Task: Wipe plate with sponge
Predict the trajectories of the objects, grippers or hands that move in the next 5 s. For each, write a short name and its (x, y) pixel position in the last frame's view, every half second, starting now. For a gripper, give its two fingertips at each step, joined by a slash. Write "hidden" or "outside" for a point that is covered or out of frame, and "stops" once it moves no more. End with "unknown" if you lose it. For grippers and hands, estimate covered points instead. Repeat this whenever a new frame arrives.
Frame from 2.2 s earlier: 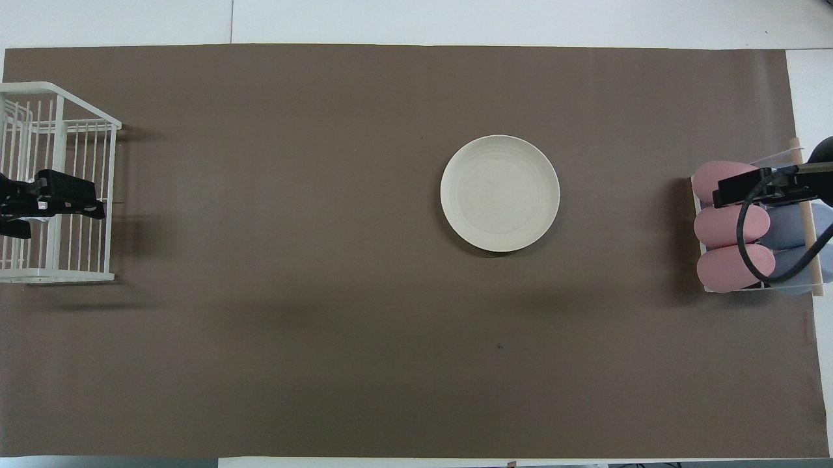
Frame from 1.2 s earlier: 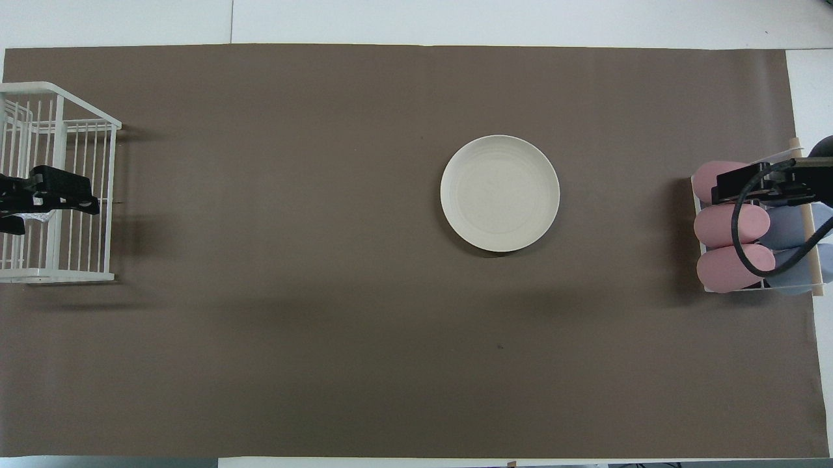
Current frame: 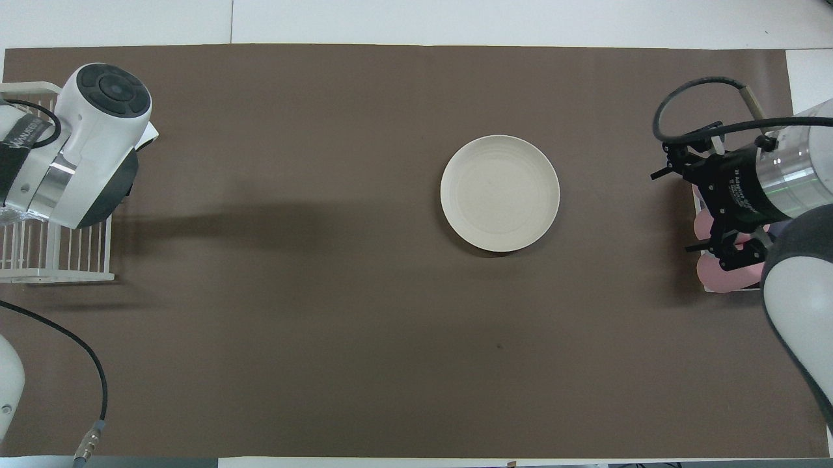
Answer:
silver mesh sponge: (26, 207) (26, 207) (25, 206) (18, 204) (42, 206) (106, 203) (163, 203) (242, 252) (303, 299) (317, 308) (319, 307)
robot's left gripper: (96, 194)/(29, 184) (80, 195)/(12, 184) (54, 195)/(32, 192) (43, 193)/(41, 193) (43, 187)/(41, 187) (91, 182)/(89, 183) (125, 166)/(124, 168) (205, 242)/(205, 243) (276, 296)/(276, 297) (284, 302)/(285, 303) (286, 301)/(286, 302)
robot's right gripper: (691, 242)/(658, 177) (610, 267)/(594, 195) (549, 289)/(536, 216) (543, 293)/(530, 219) (543, 293)/(530, 219) (543, 293)/(530, 219) (543, 294)/(530, 220) (513, 291)/(502, 216) (393, 334)/(387, 261) (335, 342)/(331, 272) (323, 326)/(320, 288)

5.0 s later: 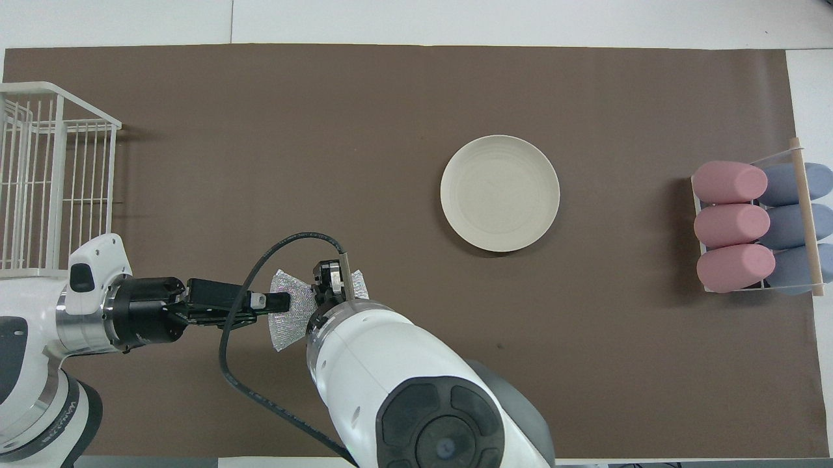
silver mesh sponge: (319, 307) (319, 309) (357, 285) (439, 235) (476, 218) (501, 208) (493, 213) (490, 213) (484, 214) (465, 222) (448, 215)
robot's left gripper: (286, 301)/(286, 302) (287, 302)/(288, 303) (276, 294)/(282, 314) (259, 296)/(236, 312) (206, 299)/(163, 309) (168, 285)/(118, 293) (167, 282)/(117, 289) (167, 281)/(117, 289) (167, 280)/(117, 288) (167, 280)/(117, 287) (176, 275)/(130, 287)
robot's right gripper: (323, 327)/(320, 287) (322, 311)/(321, 302) (347, 304)/(346, 298) (456, 219)/(454, 214) (468, 213)/(466, 209) (520, 192)/(517, 189) (485, 207)/(482, 204) (489, 205)/(486, 201) (495, 202)/(493, 199) (467, 217)/(464, 213) (443, 213)/(440, 209)

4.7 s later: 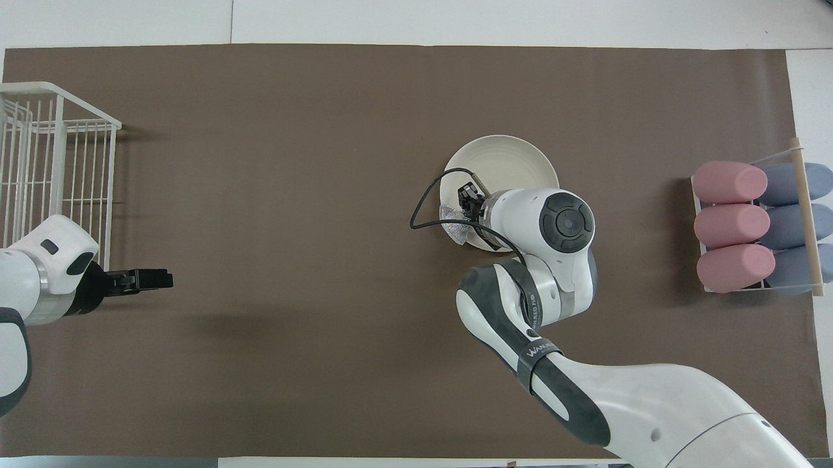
silver mesh sponge: (465, 222) (441, 213) (378, 237) (357, 253) (356, 255) (355, 255) (352, 255) (336, 260) (293, 264) (209, 254) (137, 247)
robot's left gripper: (167, 280)/(117, 287) (192, 266)/(154, 283) (228, 239)/(219, 271) (241, 241)/(247, 274) (309, 254)/(305, 276) (347, 254)/(342, 264) (345, 259)/(344, 261) (335, 264)/(335, 265) (287, 271)/(285, 272) (199, 250)/(196, 251) (100, 238)/(95, 238)
robot's right gripper: (466, 217)/(464, 213) (433, 210)/(431, 205) (396, 234)/(395, 227) (366, 257)/(365, 250) (366, 257)/(365, 250) (365, 258)/(365, 250) (366, 264)/(364, 245) (451, 254)/(419, 191) (620, 215)/(556, 181) (695, 208)/(623, 198) (718, 222)/(643, 216)

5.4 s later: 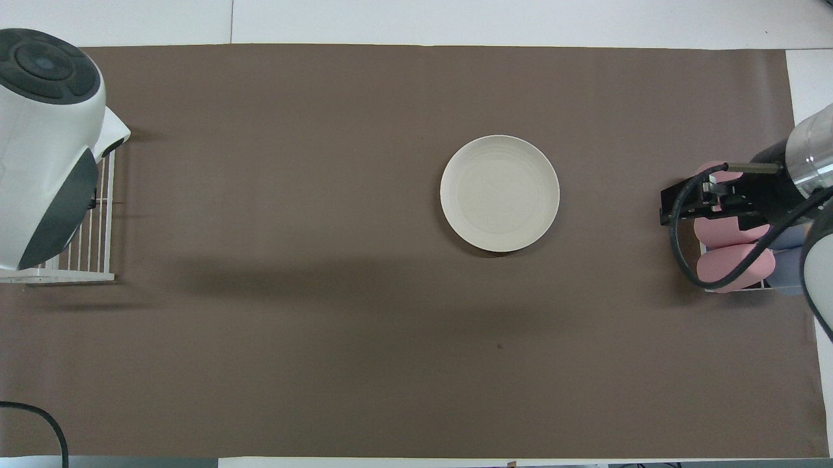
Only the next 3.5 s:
robot's left gripper: (22, 215)/(16, 214) outside (23, 173)/(18, 172) (43, 178)/(26, 175) (79, 181)/(12, 172) (76, 163)/outside (58, 168)/outside (62, 213)/outside
robot's right gripper: (738, 221)/(664, 216) (759, 220)/(686, 213) (784, 214)/(712, 209) (794, 205)/(722, 203) stops

